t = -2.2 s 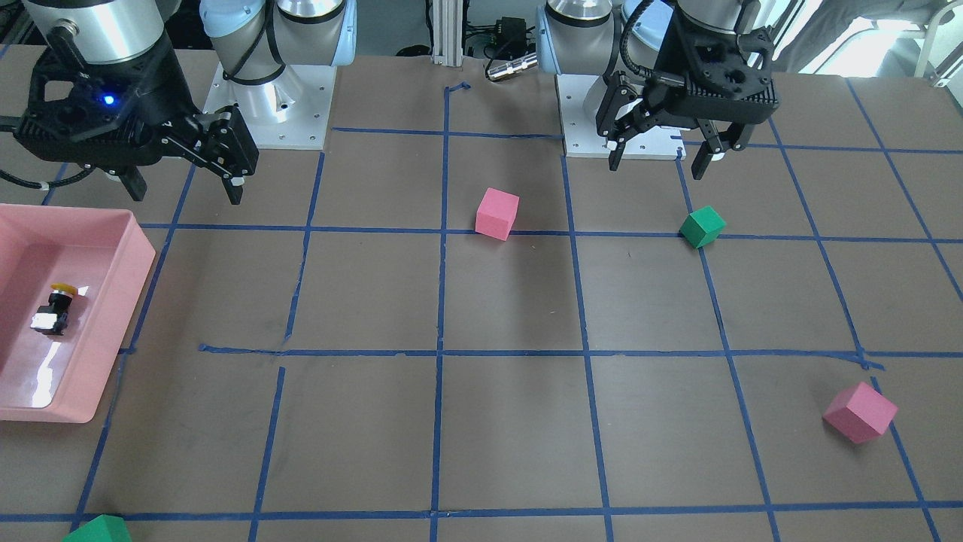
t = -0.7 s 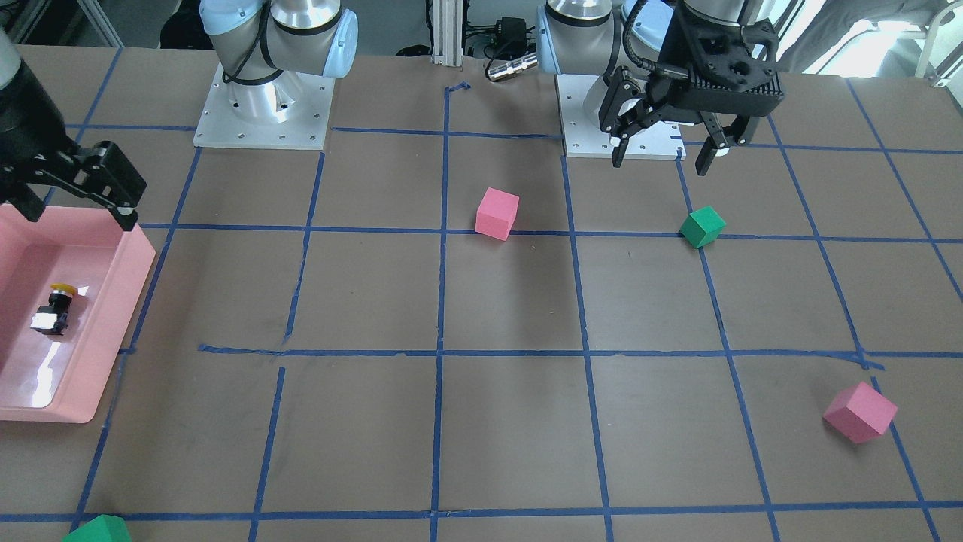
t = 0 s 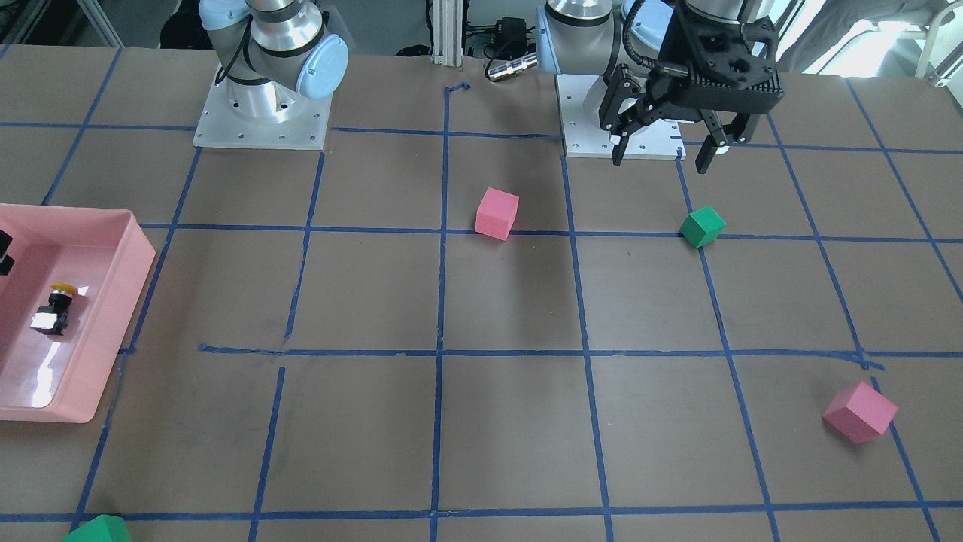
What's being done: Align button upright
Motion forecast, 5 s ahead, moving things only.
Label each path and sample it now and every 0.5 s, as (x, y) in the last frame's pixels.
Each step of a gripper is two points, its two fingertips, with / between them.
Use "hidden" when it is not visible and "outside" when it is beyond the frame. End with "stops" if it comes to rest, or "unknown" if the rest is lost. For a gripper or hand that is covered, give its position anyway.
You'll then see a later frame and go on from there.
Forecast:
robot's right gripper: (8, 268)/outside (19, 286)/outside (24, 289)/outside (28, 303)/outside (51, 320)/outside (65, 330)/(8, 322) (67, 332)/(11, 324) (67, 330)/(11, 323) (73, 324)/(18, 317) (73, 320)/(36, 315) (55, 314)/(31, 310)

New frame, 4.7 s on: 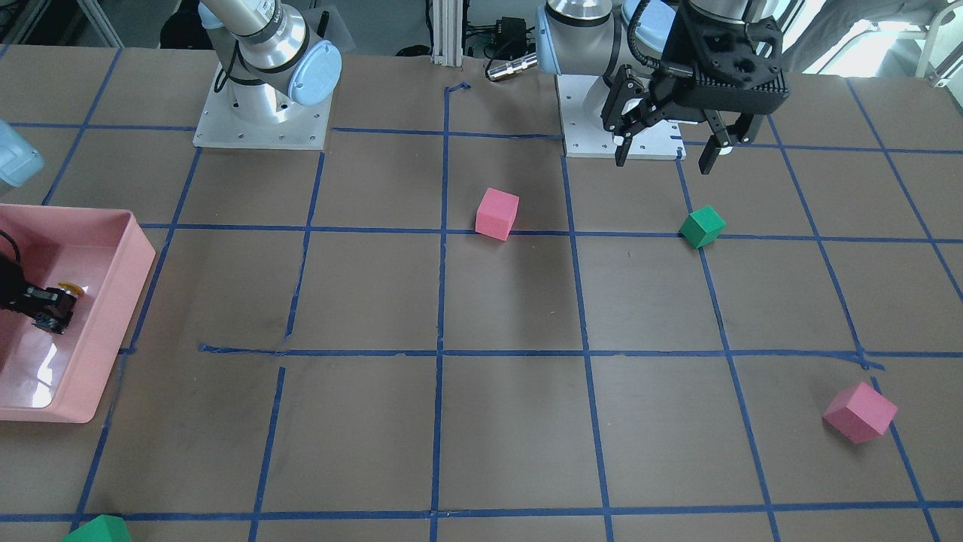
yellow-capped black push button: (59, 307) (47, 299) (35, 291) (73, 289) (224, 303) hidden hidden hidden (495, 345) stops
robot's right gripper: (69, 319)/(43, 315) (45, 308)/(20, 304) outside (79, 303)/(44, 305) (274, 311)/(243, 313) (423, 326)/(395, 326) (493, 339)/(468, 339) (504, 347)/(480, 347) (504, 344)/(479, 344) (506, 340)/(477, 340) (514, 331)/(469, 333)

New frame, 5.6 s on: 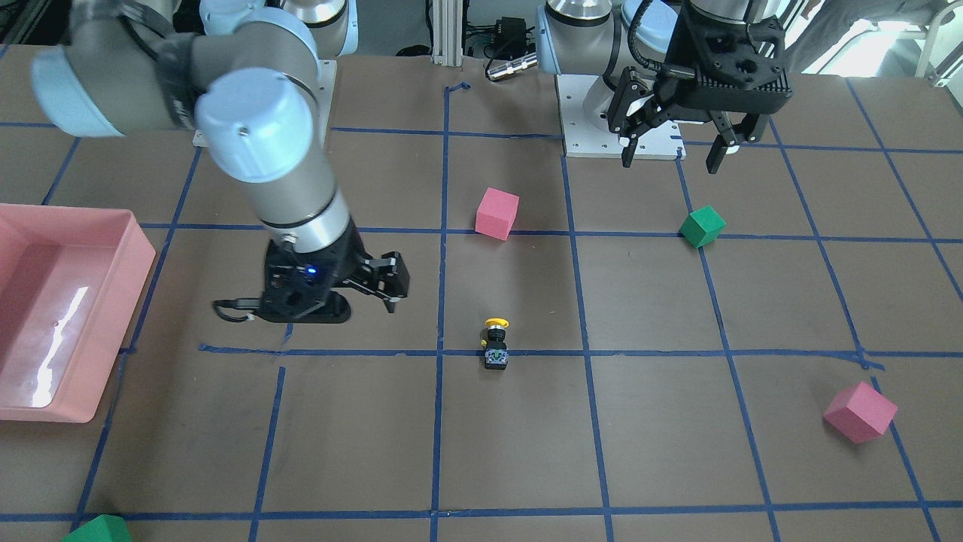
robot's left gripper: (709, 167)/(631, 164) (709, 189)/(633, 188) (653, 237)/(587, 239) (607, 264)/(549, 271) (577, 270)/(525, 277) (548, 284)/(503, 289) (532, 303)/(489, 305) (526, 313)/(489, 313) (519, 317)/(496, 317) (521, 320)/(498, 322) (493, 292)/(471, 300)
robot's right gripper: (376, 300)/(315, 300) (238, 187)/(159, 182) (253, 152)/(172, 147) (261, 160)/(180, 156) stops

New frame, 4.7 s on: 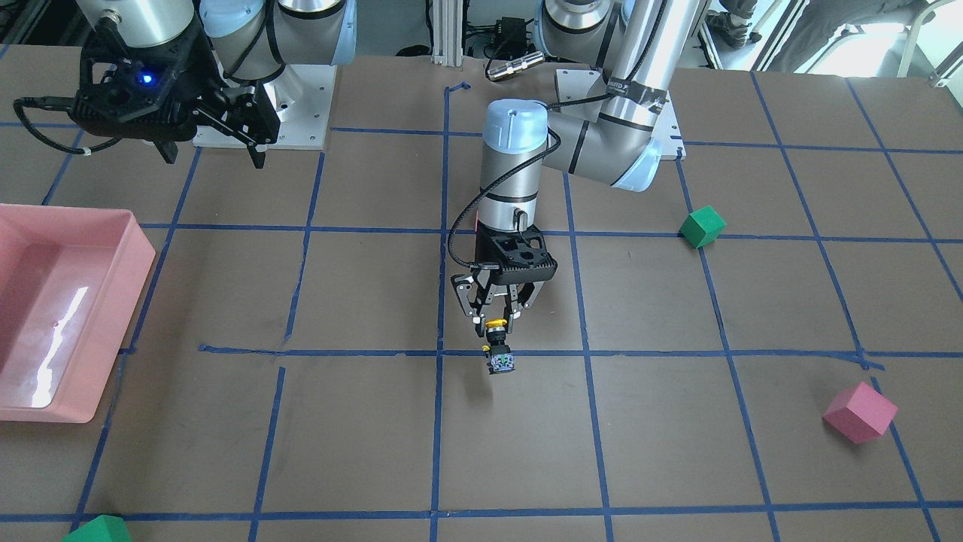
yellow-capped black push button: (498, 348) (477, 338) (455, 328) (443, 332) (441, 341) stops
robot's left gripper: (515, 315)/(493, 319) (482, 282)/(462, 293) (457, 285)/(446, 304) (455, 300)/(448, 322) (451, 307)/(444, 330) (454, 301)/(444, 336) (471, 293)/(456, 337) (527, 265)/(498, 303) (629, 207)/(575, 234) (683, 181)/(613, 180) (713, 217)/(638, 207)

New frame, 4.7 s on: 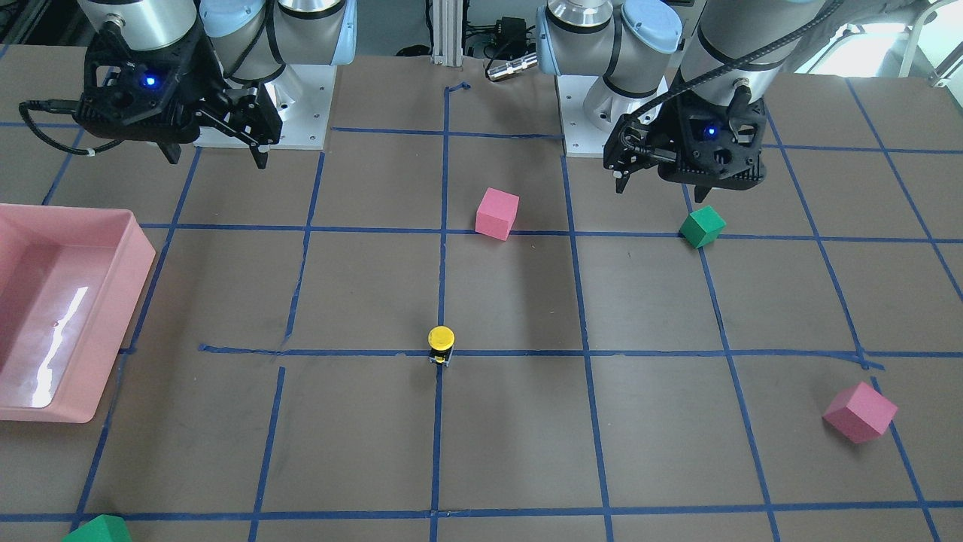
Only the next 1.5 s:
robot's left gripper: (695, 190)/(624, 184) (719, 225)/(641, 217) (721, 235)/(644, 240) (713, 231)/(639, 240)

